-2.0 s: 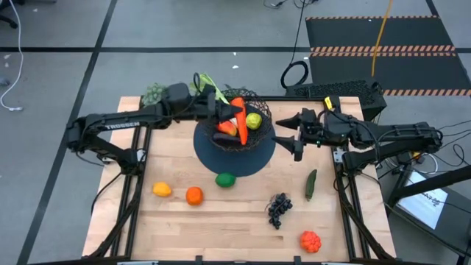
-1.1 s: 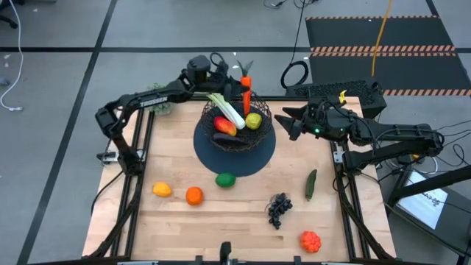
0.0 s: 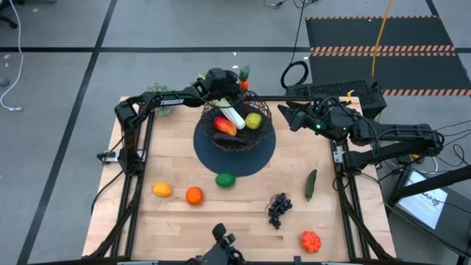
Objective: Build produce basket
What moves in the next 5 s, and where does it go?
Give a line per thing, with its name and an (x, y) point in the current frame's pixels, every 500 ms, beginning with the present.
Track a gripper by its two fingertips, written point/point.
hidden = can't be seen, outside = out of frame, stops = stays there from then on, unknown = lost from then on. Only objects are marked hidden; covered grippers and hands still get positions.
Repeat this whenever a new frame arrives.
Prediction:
orange carrot with green leaves: (244, 88) (247, 97) (252, 103) (257, 108) stops
dark green cucumber: (311, 184) (311, 184) (311, 184) (311, 184) (311, 184) (311, 184) (311, 184) (311, 184) (310, 184) (307, 184) (287, 180)
robot's left gripper: (242, 86)/(246, 91) (239, 86)/(246, 92) (237, 71)/(244, 77) (225, 113)/(228, 116) (212, 166)/(213, 168) (192, 175)/(194, 179) (192, 173)/(194, 177) (202, 168)/(202, 172) (204, 167)/(205, 171) (205, 164)/(206, 168) (205, 161)/(206, 165)
robot's right gripper: (279, 105)/(286, 102) (279, 105)/(286, 102) (276, 114)/(283, 106) (280, 127)/(285, 117) (282, 138)/(287, 129) (285, 152)/(293, 153) (292, 187)/(306, 189) (307, 186)/(323, 187) (306, 192)/(320, 192) (302, 194)/(309, 194) (284, 193)/(289, 194)

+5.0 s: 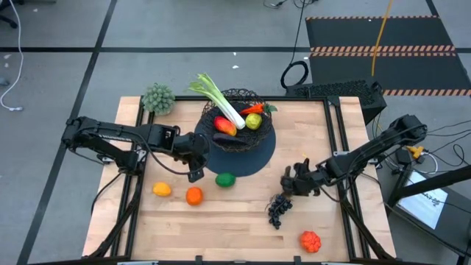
dark green cucumber: (287, 180) (273, 157) (269, 121) (265, 116) (263, 124) (261, 129) (261, 129) (263, 121) (265, 116) (266, 112) (262, 112)
robot's left gripper: (205, 161)/(206, 165) (205, 162)/(206, 166) (203, 166)/(204, 170) (208, 144)/(209, 147) (209, 137)/(211, 141) (209, 138)/(211, 140) (210, 139)/(212, 141) (211, 135)/(212, 137) (211, 136)/(212, 138) (213, 142)/(213, 145) (216, 140)/(216, 143)
robot's right gripper: (284, 193)/(289, 194) (267, 167)/(270, 169) (261, 133)/(264, 131) (261, 126)/(264, 119) (262, 126)/(263, 118) (262, 126)/(262, 118) (262, 126)/(262, 119) (261, 127)/(263, 118) (261, 126)/(264, 120) (261, 124)/(264, 122) (256, 124)/(259, 123)

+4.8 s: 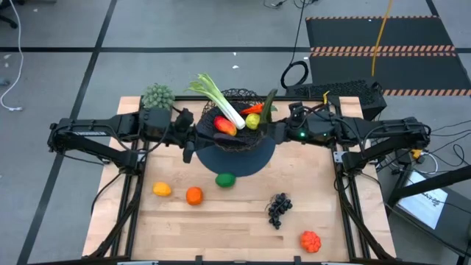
dark green cucumber: (267, 110) (254, 116) (241, 122) (244, 129) (245, 132) stops
robot's left gripper: (215, 140)/(215, 143) (215, 140)/(216, 144) (216, 135)/(216, 138) (214, 121)/(216, 124) (211, 109)/(213, 111) (211, 127)/(211, 129) (202, 155)/(202, 159) (188, 172)/(188, 177) (186, 176)/(188, 184) (186, 181)/(196, 197) (182, 189)/(200, 196)
robot's right gripper: (259, 125)/(262, 124) (248, 123)/(252, 122) (240, 135)/(244, 133) (247, 133)/(250, 130) (252, 136)/(255, 131) (253, 130)/(257, 126) (261, 143)/(265, 138) (267, 168)/(271, 162) (275, 171)/(279, 163) (283, 173)/(286, 164) (284, 174)/(285, 163)

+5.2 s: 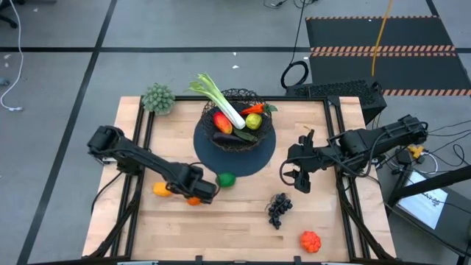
round orange: (194, 196) (204, 190) (214, 184) (211, 166) (207, 157) (206, 156) (206, 156) (206, 156) (206, 155) (206, 154) (218, 143)
robot's left gripper: (184, 192)/(202, 197) (187, 195)/(201, 200) (210, 188)/(222, 192) (209, 166)/(213, 173) (207, 148)/(205, 167) (208, 147)/(204, 169) (208, 147)/(204, 169) (207, 149)/(205, 168) (205, 154)/(207, 163) (205, 153)/(207, 161) (216, 139)/(219, 148)
robot's right gripper: (284, 174)/(286, 163) (284, 174)/(286, 164) (280, 173)/(282, 164) (271, 168)/(275, 160) (264, 156)/(268, 150) (262, 153)/(266, 148) (262, 151)/(267, 146) (263, 150)/(267, 145) (262, 149)/(267, 142) (264, 151)/(269, 142) (271, 167)/(273, 157)

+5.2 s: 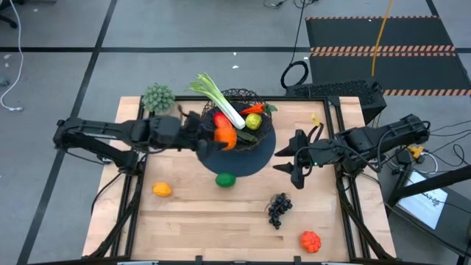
round orange: (224, 138) (230, 134) (219, 121) (220, 121) (234, 105) (238, 98) (238, 102) stops
robot's left gripper: (222, 136)/(228, 144) (227, 131)/(234, 141) (215, 120)/(223, 131) (210, 122)/(220, 130) (232, 103)/(241, 112) (233, 95)/(243, 104) (228, 96)/(238, 107) (215, 102)/(224, 111) (213, 145)/(219, 151) (210, 177)/(215, 182) (215, 189)/(219, 194)
robot's right gripper: (274, 166)/(275, 155) (277, 155)/(280, 145) (274, 140)/(280, 134) (276, 140)/(282, 134) (283, 136)/(290, 130) (287, 134)/(294, 128) (285, 134)/(292, 129) (282, 147)/(288, 142) (291, 173)/(295, 166) (301, 200)/(303, 190) (313, 221)/(313, 205)

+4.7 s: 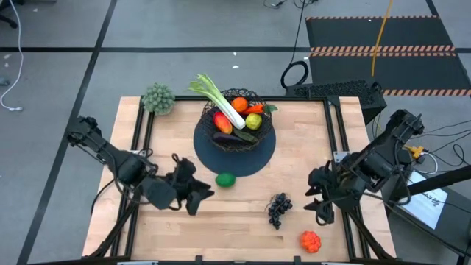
small red-orange pumpkin: (310, 241) (310, 241) (310, 241) (310, 241) (314, 239) (319, 236) (320, 236) (321, 237) (321, 237) (320, 237) (314, 234)
robot's right gripper: (305, 208)/(306, 195) (318, 231)/(316, 213) (320, 250)/(312, 228) (315, 257)/(307, 233) (313, 252)/(308, 230) (314, 250)/(310, 228) (323, 247)/(319, 225) (324, 247)/(319, 227) (323, 245)/(319, 227) (321, 244)/(318, 227) (316, 243)/(314, 226)

